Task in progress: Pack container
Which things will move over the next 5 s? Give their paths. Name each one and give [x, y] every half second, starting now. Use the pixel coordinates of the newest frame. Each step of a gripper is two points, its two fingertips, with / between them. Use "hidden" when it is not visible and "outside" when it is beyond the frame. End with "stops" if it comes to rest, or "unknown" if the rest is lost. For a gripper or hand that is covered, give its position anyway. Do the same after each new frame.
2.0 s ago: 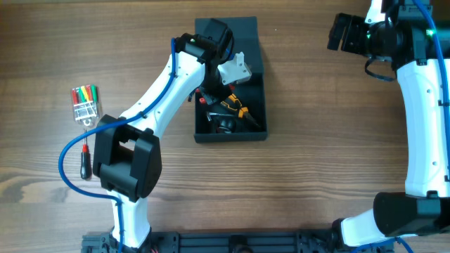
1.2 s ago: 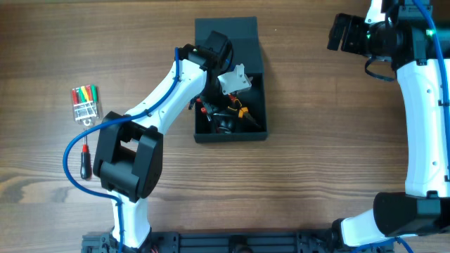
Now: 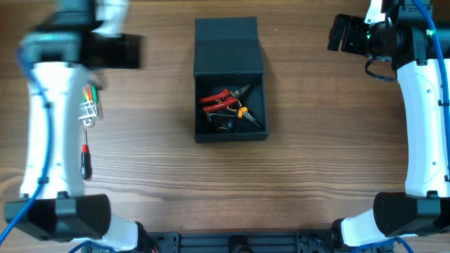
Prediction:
clear pack of coloured screwdrivers: [85, 105] [85, 105] [85, 105] [85, 105] [85, 105] [85, 105] [85, 105] [87, 104] [89, 104] [89, 104] [95, 103]
robot's left gripper: [90, 54]/[132, 53] [64, 85]/[98, 69] [68, 88]/[101, 78] [67, 107]/[99, 96] [67, 103]/[99, 95] [68, 103]/[100, 94] [76, 108]/[106, 99] [78, 109]/[106, 101] [81, 109]/[103, 102] stops
robot's right gripper: [331, 34]/[371, 41] [331, 34]/[371, 41] [331, 35]/[372, 41] [331, 38]/[371, 44] [331, 40]/[371, 46] [330, 41]/[371, 47] [330, 42]/[371, 47] [330, 43]/[371, 49] stops

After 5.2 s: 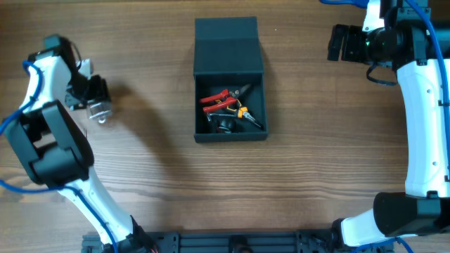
clear pack of coloured screwdrivers: [98, 102] [167, 49] [215, 81] [228, 98] [234, 102] [239, 98] stops
robot's left gripper: [90, 106]/[110, 100] [159, 41]/[179, 59] [220, 64]/[225, 86] [227, 88]/[231, 106] [224, 86]/[233, 115] [215, 74]/[230, 104] [52, 100]/[105, 95] [54, 146]/[96, 129] [81, 149]/[117, 138] [81, 155]/[116, 145] [61, 157]/[97, 149]

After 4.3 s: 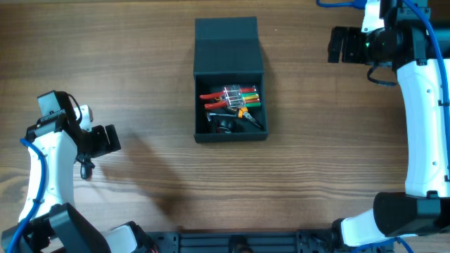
black and red screwdriver: [85, 155] [85, 155] [85, 155] [85, 155] [85, 155] [86, 154] [89, 154] [95, 141] [107, 116] [171, 106] [214, 103]
robot's left gripper: [82, 155]/[116, 145] [65, 157]/[100, 145] [63, 158]/[99, 153] [71, 161]/[105, 156] [79, 159]/[102, 155] [84, 158]/[99, 155] [88, 157]/[96, 156] [90, 156]/[93, 156] [109, 118]/[112, 118] [201, 70]/[203, 72] [231, 102]/[231, 105]

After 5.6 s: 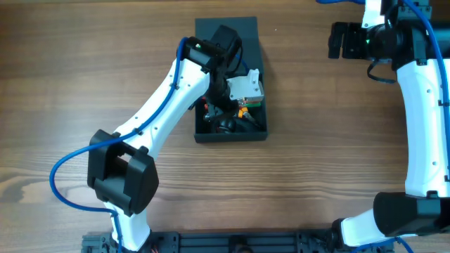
black and red screwdriver: [214, 110] [215, 113] [216, 117] [217, 119] hidden hidden hidden hidden hidden hidden hidden
robot's left gripper: [231, 112]/[232, 114] [232, 117]/[232, 119] [230, 111]/[232, 135] [228, 101]/[236, 131] [177, 56]/[190, 61] [167, 50]/[167, 50] [185, 63]/[185, 63] [191, 64]/[191, 64] [194, 65]/[194, 65] [194, 66]/[194, 66] [200, 67]/[200, 67]
robot's right gripper: [330, 41]/[372, 43] [330, 41]/[372, 43] [330, 41]/[372, 43] [330, 40]/[371, 42] [340, 17]/[341, 17] [302, 45]/[302, 46] [293, 58]/[293, 58] [282, 62]/[282, 62] [273, 60]/[273, 60] [270, 67]/[270, 67] [260, 71]/[260, 71]

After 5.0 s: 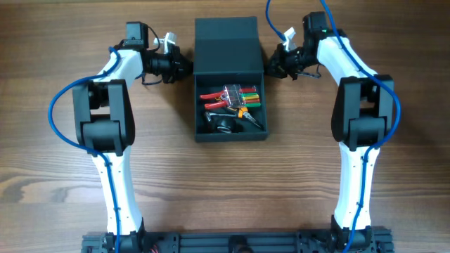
dark box with hinged lid: [230, 80] [230, 80] [230, 78] [230, 72] [232, 86] [232, 103] stops
robot's left gripper: [200, 67]/[200, 67] [203, 67]/[203, 67] [203, 65]/[203, 65] [202, 57]/[202, 57] [210, 50]/[210, 50] [209, 56]/[209, 56] [177, 65]/[177, 65] [190, 76]/[190, 76] [198, 65]/[198, 65] [207, 75]/[207, 75] [209, 77]/[209, 77]
robot's right gripper: [260, 71]/[260, 71] [256, 69]/[256, 70] [255, 67]/[255, 67] [255, 63]/[255, 63] [256, 63]/[256, 63] [277, 57]/[277, 58] [314, 52]/[314, 52] [291, 65]/[291, 64] [262, 98]/[263, 98] [262, 105]/[263, 105] [263, 115]/[263, 115]

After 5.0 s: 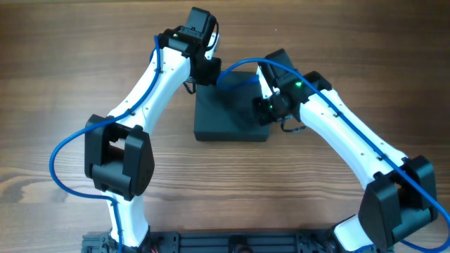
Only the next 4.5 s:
robot's left gripper: [209, 77]/[209, 77] [209, 83]/[209, 83] [209, 84]/[209, 84] [189, 60]/[202, 62] [117, 44]/[156, 41] [104, 65]/[147, 61] [101, 117]/[144, 113] stops
robot's right gripper: [263, 115]/[263, 115] [262, 121]/[263, 120] [262, 120]/[263, 120] [263, 58]/[280, 54] [339, 4]/[380, 12] [362, 48]/[407, 59] [341, 110]/[381, 116] [337, 111]/[377, 116] [330, 113]/[368, 117] [346, 111]/[390, 113]

